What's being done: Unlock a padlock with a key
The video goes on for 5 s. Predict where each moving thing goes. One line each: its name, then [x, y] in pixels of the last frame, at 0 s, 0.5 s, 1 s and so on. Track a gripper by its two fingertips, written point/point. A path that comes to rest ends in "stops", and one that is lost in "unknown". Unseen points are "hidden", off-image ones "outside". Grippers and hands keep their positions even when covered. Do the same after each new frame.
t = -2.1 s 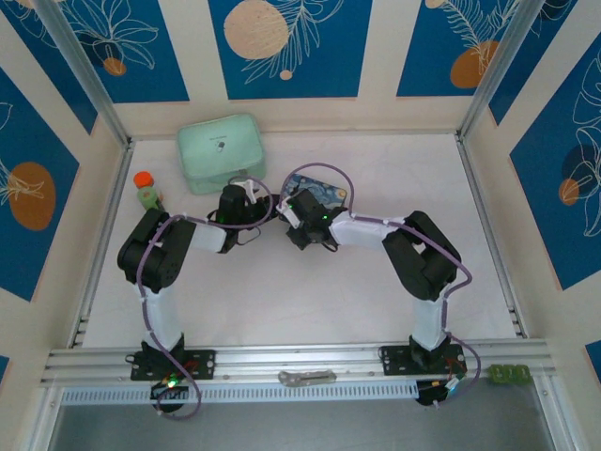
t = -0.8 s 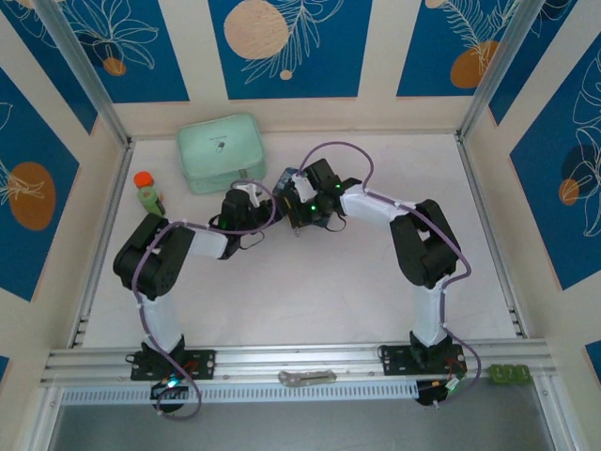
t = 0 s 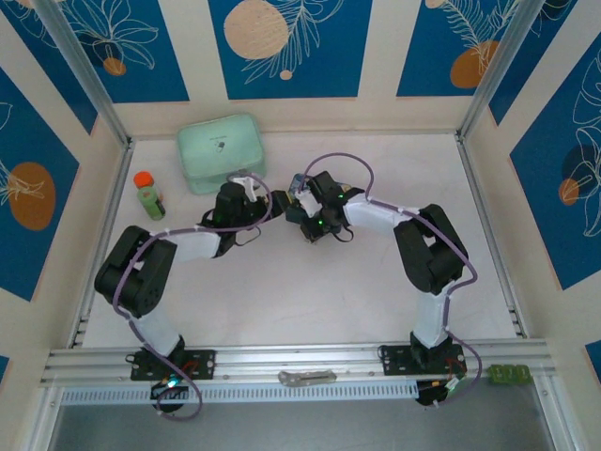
blue painted tin box: [317, 202] [320, 199] [320, 198] [320, 198] [320, 198] [325, 194] [325, 189] [324, 190] [321, 191] [319, 193] [316, 195]
silver keys on a ring: [310, 240] hidden [320, 240] [319, 240] [318, 241] [313, 237] [303, 234] [305, 232] [314, 230] [323, 229] [330, 227]
left gripper: [294, 193]/[291, 198] [291, 182]/[285, 178] [295, 178]/[288, 173] [297, 180]/[290, 175] [297, 180]/[290, 175] [297, 179]/[290, 175] [293, 179]/[287, 175] [292, 182]/[285, 177] [295, 192]/[289, 186] [297, 201]/[292, 196] [296, 210]/[292, 205]
right gripper: [306, 228]/[310, 225] [311, 230]/[315, 226] [311, 228]/[315, 225] [313, 228]/[317, 226] [314, 229]/[319, 228] [310, 225]/[316, 224] [305, 224]/[311, 221] [306, 221]/[311, 217] [308, 218]/[311, 213] [310, 216]/[311, 210] [311, 214]/[311, 207]

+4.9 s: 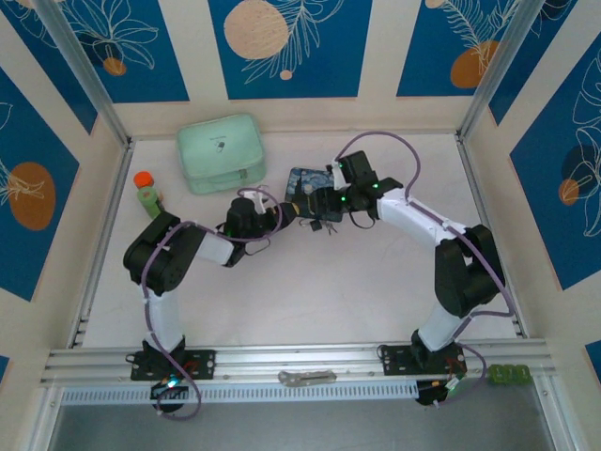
small black padlock: [314, 225] [314, 225] hidden hidden hidden hidden hidden hidden hidden [379, 240] [379, 240]
silver keys on a ring: [330, 227] [330, 227] hidden hidden hidden hidden hidden hidden hidden [393, 242] [393, 242]
left gripper: [300, 209]/[295, 204] [284, 214]/[279, 209] [272, 212]/[266, 206] [267, 210]/[261, 205] [266, 209]/[261, 203] [265, 207]/[260, 201] [252, 205]/[247, 199] [232, 204]/[225, 198] [220, 210]/[194, 209] [207, 216]/[162, 219] [213, 217]/[164, 218]
right gripper: [312, 214]/[311, 207] [310, 215]/[310, 206] [311, 223]/[318, 219] [313, 226]/[320, 225] [327, 230]/[333, 229] [349, 235]/[355, 235] [364, 237]/[370, 238] [375, 237]/[380, 240] [379, 227]/[403, 229] [383, 216]/[425, 218] [386, 209]/[433, 214]

